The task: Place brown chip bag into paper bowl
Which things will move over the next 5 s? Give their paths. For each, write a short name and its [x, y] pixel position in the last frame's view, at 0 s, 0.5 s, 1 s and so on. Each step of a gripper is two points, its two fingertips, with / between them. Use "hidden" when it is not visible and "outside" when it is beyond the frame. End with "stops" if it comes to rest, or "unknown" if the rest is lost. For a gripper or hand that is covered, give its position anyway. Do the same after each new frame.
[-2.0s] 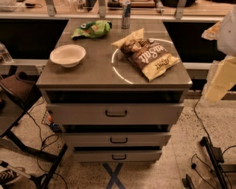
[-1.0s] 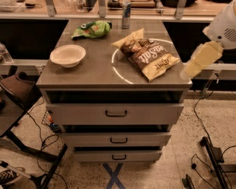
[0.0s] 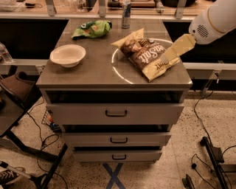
robot gripper: [163, 60]/[167, 55] [144, 59]/[149, 54] [128, 58]/[133, 53] [121, 61]/[127, 55] [121, 59]/[128, 52] [125, 55]/[132, 48] [128, 52]/[136, 44] [129, 57]/[141, 47] [131, 61]/[145, 49] [132, 60]/[143, 51] [134, 59]/[140, 54]

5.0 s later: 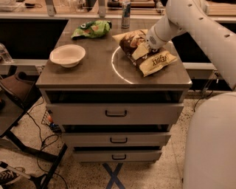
brown chip bag: [145, 52] [145, 51] [145, 51] [145, 51] [145, 51] [145, 51] [145, 51] [145, 48] [149, 37] [151, 26] [147, 23]
robot gripper: [134, 59]/[140, 54] [134, 58]/[139, 54] [134, 58]/[139, 54] [134, 58]/[139, 54] [134, 58]/[139, 54] [134, 58]/[139, 54] [134, 58]/[139, 54] [136, 54]/[140, 50] [140, 42]/[145, 39] [142, 33]/[147, 29] [139, 28]/[143, 25]

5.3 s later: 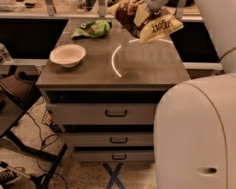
brown chip bag: [144, 20] [136, 14] [127, 9] [118, 14] [110, 15] [103, 14] [95, 15] [83, 21] [71, 27] [71, 28] [70, 29]
robot gripper: [136, 25]/[140, 22] [127, 19]/[131, 16] [117, 13]/[122, 10] [106, 16]/[111, 13] [98, 16]/[103, 13] [91, 15]/[96, 12] [83, 17]/[88, 13] [74, 24]/[79, 20] [65, 31]/[70, 28] [66, 34]/[71, 31] [65, 35]/[70, 31]

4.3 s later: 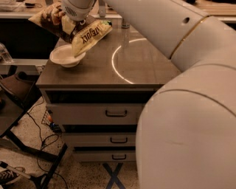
brown chip bag: [71, 28] [70, 29] [69, 33] [67, 38] [67, 40] [68, 41] [70, 45] [72, 49] [72, 49] [68, 47] [65, 45]
robot gripper: [66, 34]/[71, 30] [65, 34]/[71, 31] [64, 38]/[69, 35] [63, 43]/[68, 40] [63, 45]/[68, 42] [63, 46]/[69, 42] [60, 52]/[71, 42] [57, 57]/[73, 41] [57, 57]/[73, 41] [55, 55]/[68, 38] [51, 52]/[61, 35]

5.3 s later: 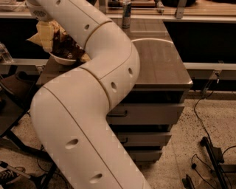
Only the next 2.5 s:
brown chip bag: [63, 44] [59, 44] [53, 44] [49, 45] stops
white paper bowl: [66, 54] [63, 55] [57, 55] [52, 56] stops
robot gripper: [48, 50]/[56, 32] [43, 47]/[50, 32] [36, 46]/[43, 33] [31, 47]/[39, 35] stops

